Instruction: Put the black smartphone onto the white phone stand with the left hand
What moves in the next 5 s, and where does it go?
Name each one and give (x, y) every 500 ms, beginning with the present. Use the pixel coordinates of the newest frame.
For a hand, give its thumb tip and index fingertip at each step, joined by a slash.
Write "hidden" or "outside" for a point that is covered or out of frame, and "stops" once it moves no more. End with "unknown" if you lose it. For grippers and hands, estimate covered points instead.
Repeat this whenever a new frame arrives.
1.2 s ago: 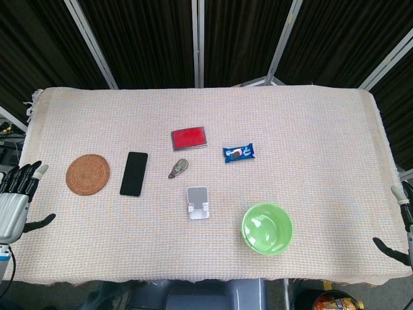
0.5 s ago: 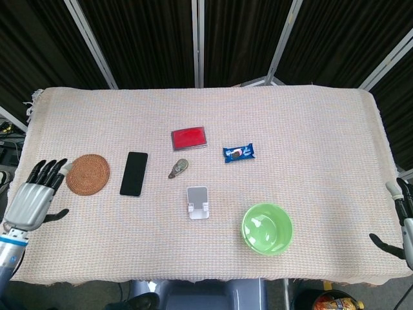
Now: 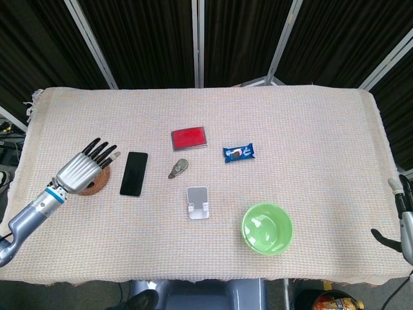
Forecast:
black smartphone: (134, 174) (134, 174) (134, 174) (137, 173) (146, 172) (146, 172) (146, 172) (146, 172) (145, 172) (144, 170) (149, 161)
left robot hand: (93, 184)/(119, 153) (118, 181)/(143, 166) (128, 181)/(153, 171) (131, 183)/(152, 175) (139, 186)/(168, 171) (140, 186)/(167, 166) (136, 185)/(156, 164) (136, 190)/(157, 169) (138, 189)/(160, 171) (138, 185)/(160, 168) (142, 179)/(166, 161)

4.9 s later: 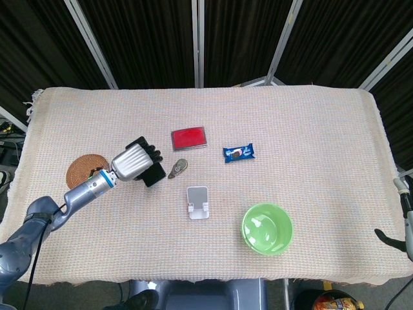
black smartphone: (146, 161) (165, 165) (187, 181) (195, 185) (195, 187) stops
left robot hand: (139, 179)/(161, 160) (158, 180)/(181, 169) (175, 192)/(196, 177) (180, 194)/(203, 182) (181, 193)/(203, 183) (182, 193)/(204, 184) (184, 195)/(206, 186) (183, 194)/(207, 188) (168, 189)/(191, 176) (117, 194)/(126, 157) (70, 205)/(70, 160)
right robot hand: (375, 230)/(395, 180) (377, 231)/(398, 180) (381, 232)/(403, 181) (383, 233)/(406, 181) (384, 233)/(408, 182) (386, 233)/(410, 182) (386, 233)/(410, 182) (386, 234)/(410, 183) stops

